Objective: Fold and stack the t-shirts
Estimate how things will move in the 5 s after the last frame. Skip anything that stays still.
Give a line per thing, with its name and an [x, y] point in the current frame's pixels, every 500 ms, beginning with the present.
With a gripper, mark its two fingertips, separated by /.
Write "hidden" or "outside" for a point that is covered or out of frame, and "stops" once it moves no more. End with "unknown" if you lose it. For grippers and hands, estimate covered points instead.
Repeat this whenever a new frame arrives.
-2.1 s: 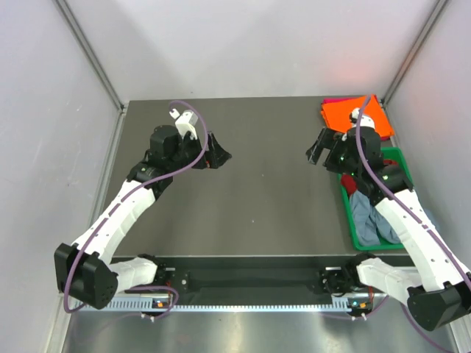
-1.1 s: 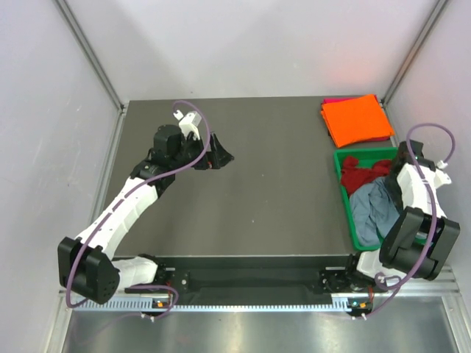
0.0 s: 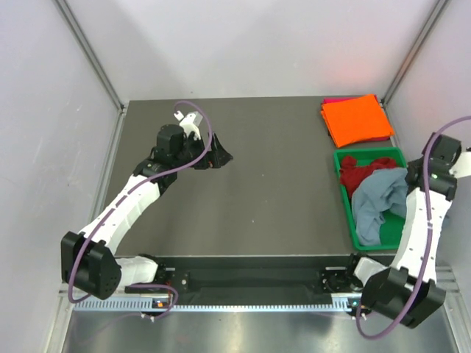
blue-grey t-shirt: [387, 200] [402, 120] [268, 147] [257, 171] [254, 172] [248, 172] [243, 173] [240, 174] [236, 156] [228, 128] [228, 151]
robot's left gripper: [214, 158]/[232, 157] [211, 156]/[230, 155] [184, 150]/[205, 143] [204, 158]/[221, 150] [229, 178]/[245, 171] [223, 158]/[223, 158] [191, 186]/[191, 186] [188, 186]/[188, 186] [191, 157]/[191, 157] [162, 99]/[162, 99] [189, 127]/[189, 127]
robot's right gripper: [421, 172]/[421, 172] [414, 41]/[414, 41] [277, 138]/[278, 138] [292, 167]/[304, 170] [306, 164]/[316, 168] [309, 173]/[320, 177] [299, 183]/[311, 186] [299, 184]/[310, 187] [310, 162]/[310, 162] [364, 110]/[364, 110] [336, 130]/[336, 130]

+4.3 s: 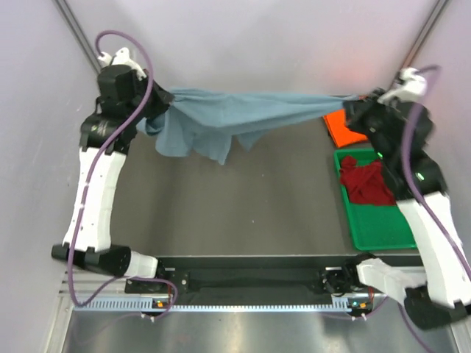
blue-grey t-shirt: [228, 120] [228, 143] [228, 167] [228, 181] [228, 181] [228, 181] [236, 173] [237, 163] [243, 173] [251, 189] [251, 191]
robot's left gripper: [172, 96]/[172, 96] [175, 111]/[175, 111] [197, 134]/[207, 130] [191, 202]/[201, 198] [197, 233]/[206, 228] [202, 230]/[206, 227] [203, 150]/[203, 150] [140, 77]/[140, 77] [170, 147]/[170, 147] [168, 178]/[168, 178] [161, 171]/[161, 171]
robot's right gripper: [345, 101]/[345, 101] [348, 122]/[348, 122] [321, 159]/[321, 159] [316, 157]/[316, 157] [313, 161]/[313, 161] [313, 164]/[313, 164] [318, 143]/[318, 143] [347, 88]/[347, 88] [326, 166]/[326, 166] [315, 214]/[324, 219] [317, 228]/[325, 235]

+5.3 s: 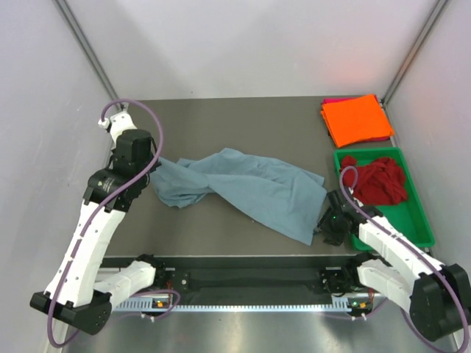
blue-grey t-shirt: [247, 191] [247, 191] [247, 191] [247, 191] [245, 187] [240, 173] [232, 142] [222, 102] [214, 76] [224, 125] [232, 174]
robot's left gripper: [146, 157]/[146, 157] [159, 167]/[159, 167] [164, 168]/[164, 168] [165, 169]/[165, 169] [168, 169]/[168, 169] [143, 112]/[143, 112] [153, 136]/[153, 136] [142, 59]/[142, 59] [81, 16]/[81, 16] [50, 48]/[50, 48] [63, 48]/[63, 48]
robot's right gripper: [315, 233]/[324, 239] [311, 229]/[317, 235] [304, 240]/[309, 247] [304, 238]/[308, 245] [314, 228]/[314, 228] [346, 155]/[346, 155] [354, 161]/[354, 161] [303, 63]/[303, 63] [351, 10]/[351, 10] [367, 77]/[367, 77] [366, 75]/[366, 75]

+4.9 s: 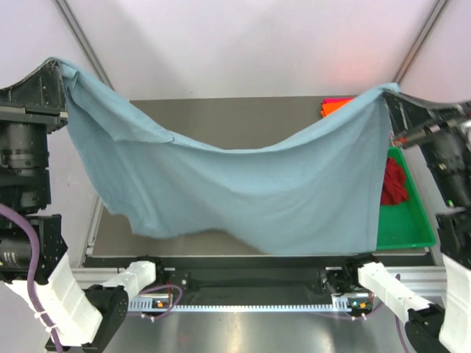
blue-grey t-shirt: [234, 175] [217, 165] [186, 69] [209, 133] [219, 160] [220, 167] [221, 173] stops
robot's left gripper: [55, 56]/[55, 56] [129, 34]/[129, 34] [64, 27]/[64, 27] [132, 153]/[132, 153] [130, 189]/[130, 189] [140, 199]/[140, 199] [158, 210]/[158, 210] [153, 196]/[153, 196] [142, 192]/[142, 192] [140, 192]/[140, 192] [153, 206]/[153, 206]
robot's right gripper: [384, 86]/[384, 86] [304, 43]/[304, 43] [326, 37]/[326, 37] [318, 132]/[318, 132] [311, 203]/[311, 203] [321, 193]/[321, 193] [313, 185]/[313, 185] [318, 201]/[318, 201] [319, 206]/[319, 206] [319, 215]/[319, 215] [327, 214]/[327, 214]

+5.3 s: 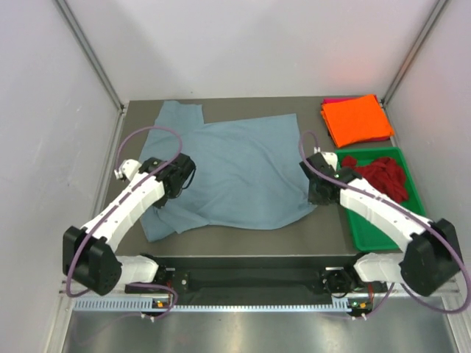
blue-grey t-shirt: [223, 172] [220, 168] [217, 164] [215, 161] [214, 161] [214, 161] [213, 161] [208, 157] stops
robot's left gripper: [151, 199]/[151, 199] [142, 189]/[142, 189] [145, 178]/[145, 178] [138, 172]/[143, 165] [134, 179]/[139, 174] [134, 172]/[139, 168] [130, 165]/[131, 165] [125, 148]/[130, 145] [122, 150]/[130, 142] [145, 201]/[150, 194] [146, 207]/[150, 202]
robot's right gripper: [317, 200]/[317, 200] [314, 174]/[314, 174] [309, 167]/[309, 167] [304, 156]/[307, 156] [293, 159]/[299, 159] [293, 164]/[300, 164] [295, 169]/[302, 168] [300, 180]/[306, 181] [298, 191]/[305, 193] [292, 192]/[300, 194] [294, 193]/[298, 194]

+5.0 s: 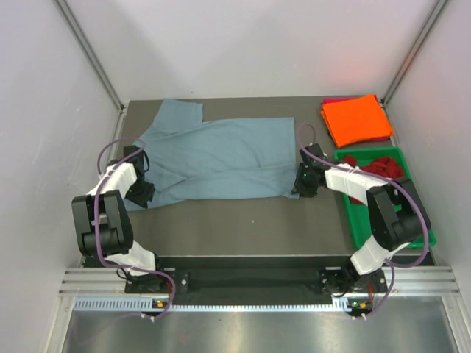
blue-grey t-shirt: [208, 157] [208, 157] [209, 159] [210, 159] [211, 161] [213, 166] stops
robot's left gripper: [146, 207]/[150, 201] [142, 205]/[142, 205] [139, 203]/[143, 193] [149, 212]/[151, 203] [144, 205]/[144, 205] [138, 211]/[138, 211] [130, 196]/[134, 190] [150, 188]/[155, 182] [154, 201]/[160, 195] [157, 196]/[159, 194] [157, 191]/[157, 191]
robot's right gripper: [293, 193]/[298, 194] [301, 191]/[301, 191] [301, 196]/[301, 196] [300, 195]/[300, 195] [302, 198]/[302, 198] [306, 204]/[306, 204] [307, 209]/[313, 210] [296, 179]/[302, 181] [292, 177]/[298, 179] [289, 182]/[296, 185] [290, 181]/[298, 185]

